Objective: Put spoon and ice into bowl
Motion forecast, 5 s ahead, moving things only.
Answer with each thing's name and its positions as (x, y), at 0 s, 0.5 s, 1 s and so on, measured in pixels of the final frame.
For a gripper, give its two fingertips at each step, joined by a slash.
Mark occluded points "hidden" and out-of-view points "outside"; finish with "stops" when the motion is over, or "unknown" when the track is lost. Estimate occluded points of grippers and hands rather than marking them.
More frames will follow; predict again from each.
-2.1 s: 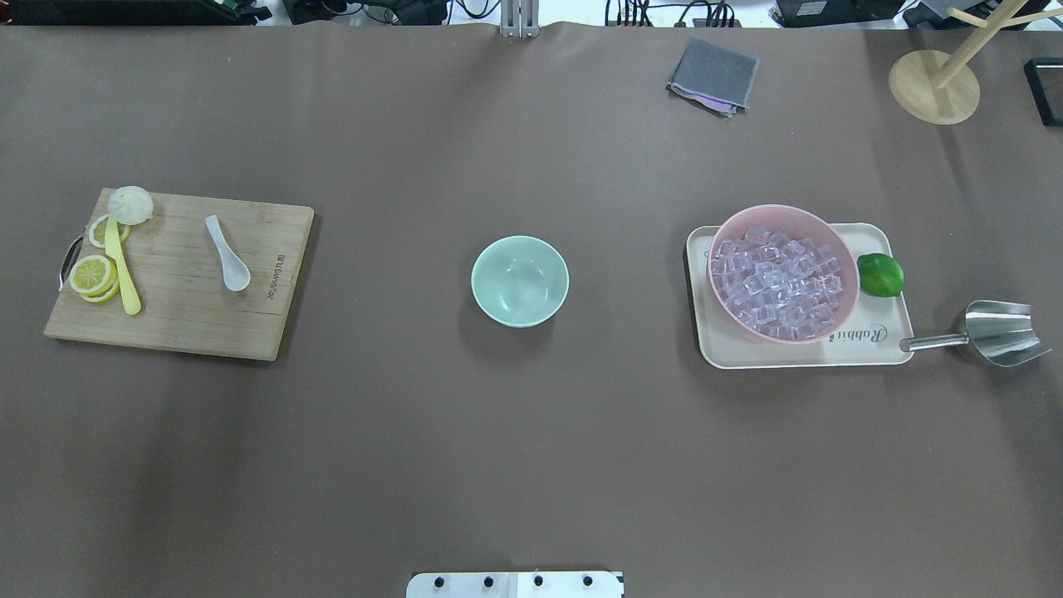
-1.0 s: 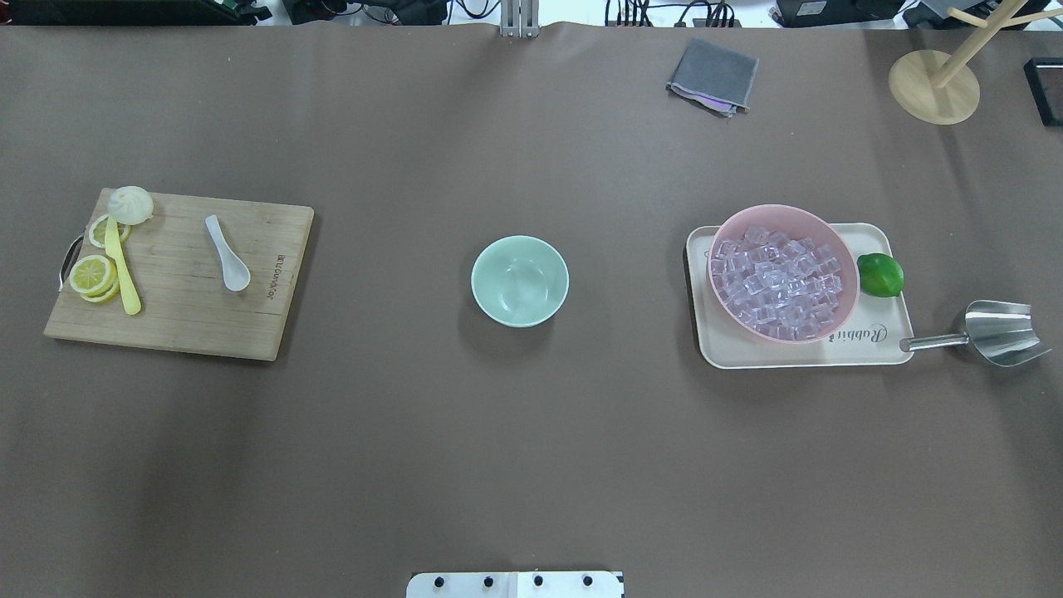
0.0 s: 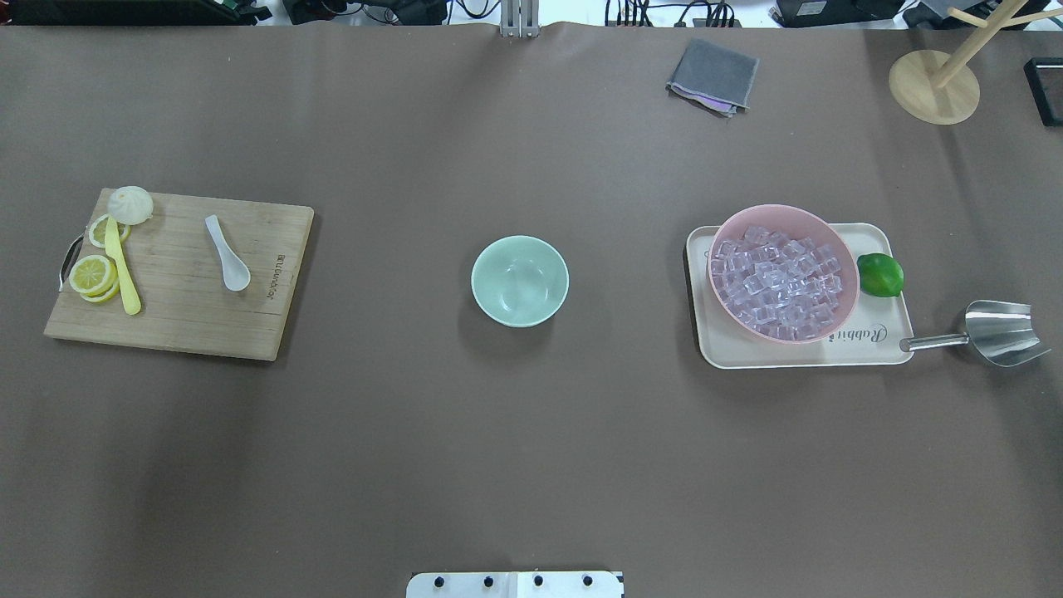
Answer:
clear ice cube: (767, 291) (767, 291) (767, 291) (767, 291) (767, 291) (767, 291) (767, 290) (771, 270) (734, 250) (623, 263) (498, 286)
robot's left gripper: outside outside outside outside outside outside outside outside outside outside/(35, 176) (112, 203)/(172, 198)
robot's right gripper: outside outside outside (954, 224)/(1006, 204) (826, 253)/(880, 234) (759, 286)/(809, 264) (765, 290)/(786, 280) (765, 278)/(780, 271) (750, 246)/(766, 240) (596, 275)/(613, 270) (520, 286)/(538, 282)

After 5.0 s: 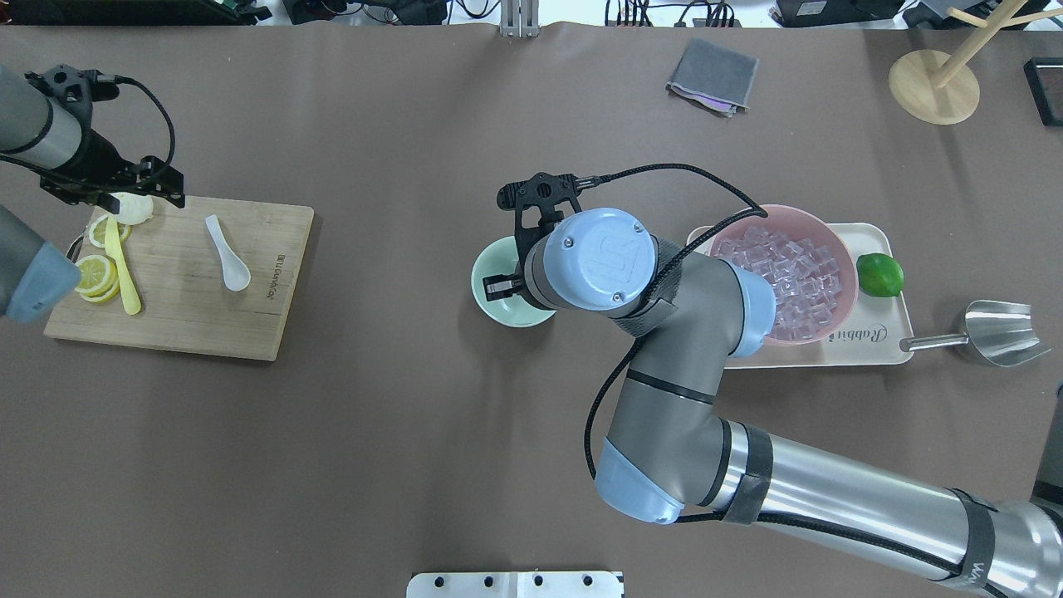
white ceramic spoon: (229, 257) (229, 257) (234, 258) (257, 252) (308, 247) (391, 259) (474, 271) (510, 276) stops
clear ice cube: (490, 287) (505, 293) (513, 281) (513, 281) (516, 280) (523, 279) (530, 278) stops
robot's left gripper: (116, 204)/(176, 200) (156, 221)/(214, 215) (201, 238)/(248, 229) (234, 237)/(238, 236) (327, 200)/(331, 199) (464, 225)/(468, 224) (416, 208)/(454, 194) (149, 150)/(216, 148) outside outside outside
robot's right gripper: (518, 286)/(536, 282) (500, 278)/(550, 270) (558, 242)/(623, 236) (621, 198)/(688, 198) (742, 149)/(811, 148) (877, 134)/(944, 128) (925, 129)/(992, 123) (990, 125)/(1058, 116) outside outside outside

